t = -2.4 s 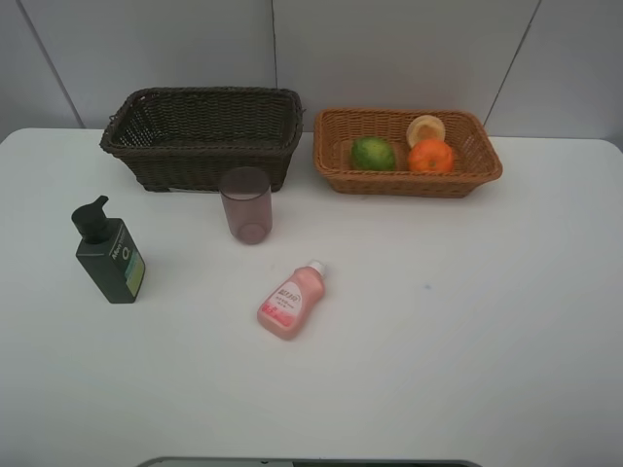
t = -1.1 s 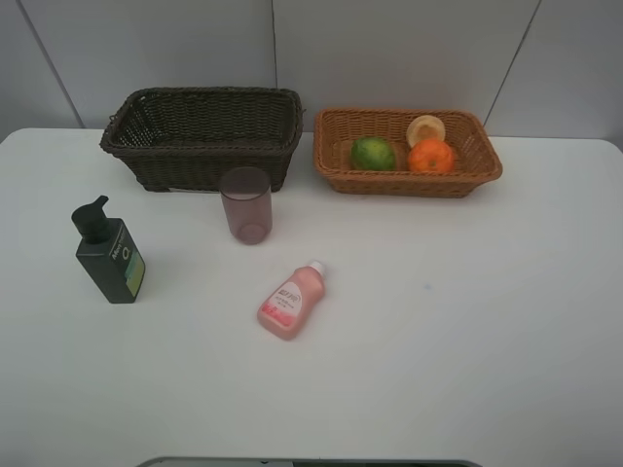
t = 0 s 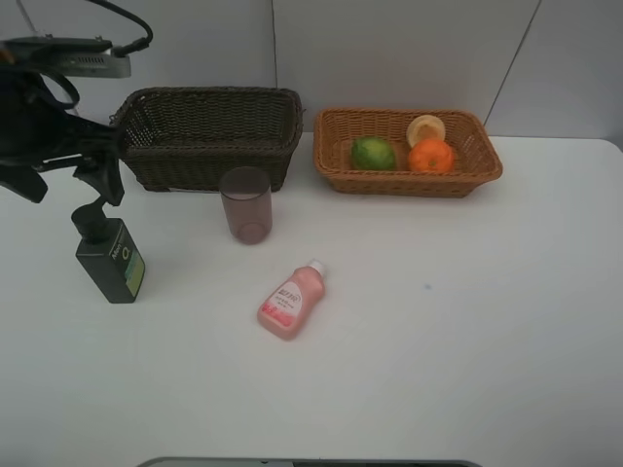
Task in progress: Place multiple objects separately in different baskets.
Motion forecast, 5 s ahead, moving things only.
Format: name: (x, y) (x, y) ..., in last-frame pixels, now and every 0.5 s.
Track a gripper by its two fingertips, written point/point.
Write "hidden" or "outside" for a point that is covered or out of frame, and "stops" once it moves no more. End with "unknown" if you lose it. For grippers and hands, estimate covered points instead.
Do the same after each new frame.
dark green pump bottle: (109, 253) (109, 253) (109, 253) (109, 253) (110, 253) (111, 250) (123, 166) (135, 82) (171, 80) (193, 117) (201, 123)
black robot gripper: (38, 201)/(116, 204) (55, 221)/(129, 223) (73, 240)/(142, 241) (85, 251)/(146, 251) (91, 250)/(139, 250) (98, 246)/(133, 246) (109, 162)/(145, 162) (120, 79)/(156, 79) (156, 77)/(188, 78) (177, 114)/(206, 115) (179, 112)/(213, 112)

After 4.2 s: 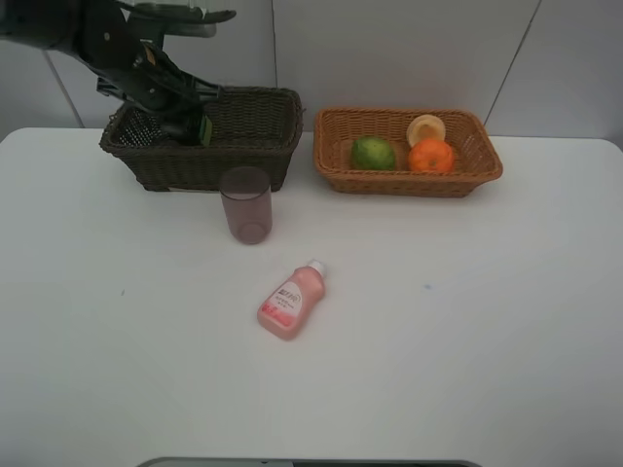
dark green pump bottle: (188, 113) (198, 120) (201, 123) hidden hidden hidden hidden hidden hidden hidden hidden
black robot gripper: (172, 113)/(201, 114) (182, 116)/(211, 116) (161, 96)/(209, 98) (164, 129)/(227, 134) (199, 191)/(264, 206) (226, 233)/(290, 256) (241, 260)/(300, 286) (255, 286)/(309, 316) (259, 287)/(311, 321) (270, 281)/(305, 321) (273, 272)/(297, 314)

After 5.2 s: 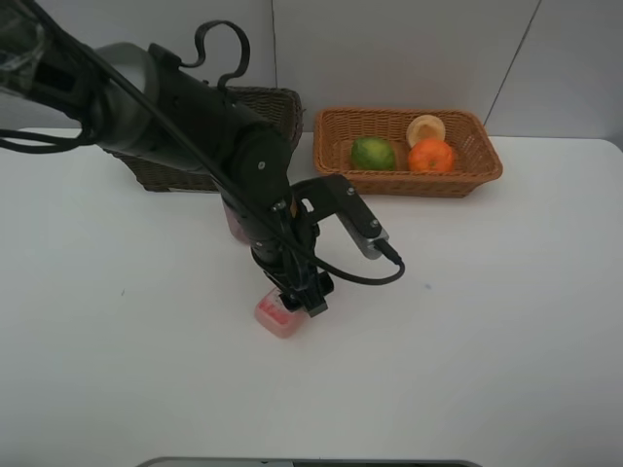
pink bottle with white cap: (290, 300) (289, 299) (283, 295) (283, 295) (286, 281) (287, 222) (280, 150) (273, 129) (266, 109) (263, 108) (263, 142)
black robot gripper: (271, 269)/(295, 309) (272, 278)/(296, 321) (274, 287)/(287, 312) (274, 287)/(287, 312) (275, 274)/(289, 299) (273, 213)/(288, 238) (263, 141)/(278, 166) (258, 127)/(273, 151) (253, 113)/(267, 136) (250, 103)/(266, 128) (241, 89)/(270, 118)

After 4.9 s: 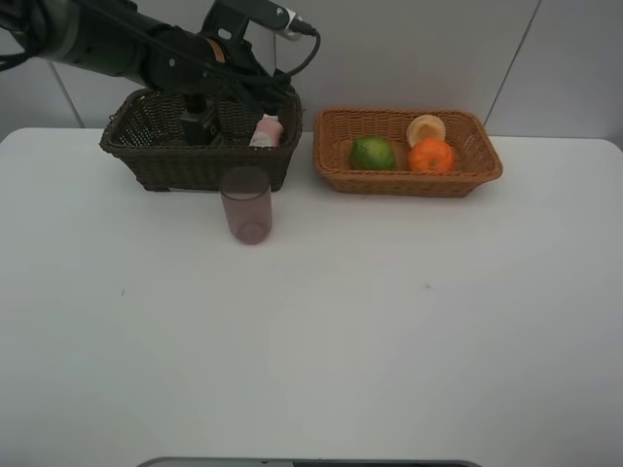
translucent purple cup: (246, 204) (246, 204) (246, 204) (246, 204) (246, 204) (246, 204) (246, 204) (246, 206) (245, 208) (241, 211) (199, 184)
black robot gripper: (244, 85)/(270, 116) (224, 113)/(268, 134) (196, 183)/(239, 207) (214, 185)/(258, 212) (231, 180)/(267, 206) (234, 190)/(265, 218) (237, 200)/(266, 231) (241, 211)/(267, 240) (243, 213)/(267, 239) (239, 214)/(264, 239) (192, 190)/(231, 206)

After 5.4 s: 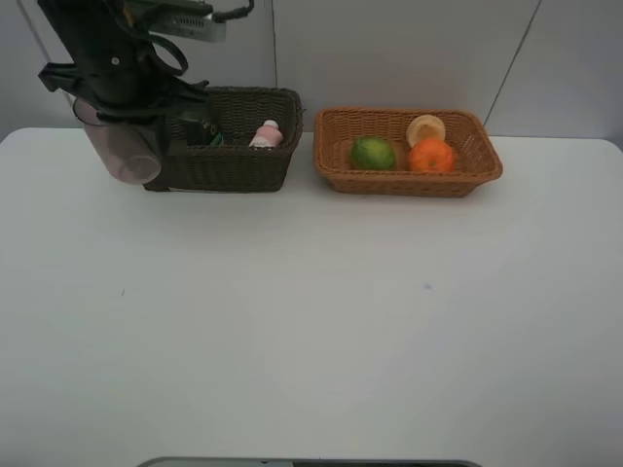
translucent purple cup: (118, 136) (79, 72) (114, 92) (141, 110) (158, 121) (165, 123) stops
black robot gripper: (110, 144)/(163, 152) (72, 81)/(127, 89) (106, 96)/(151, 102) (131, 112)/(171, 117) (139, 122)/(188, 127) (119, 110)/(176, 115) (88, 87)/(146, 92) outside outside outside outside

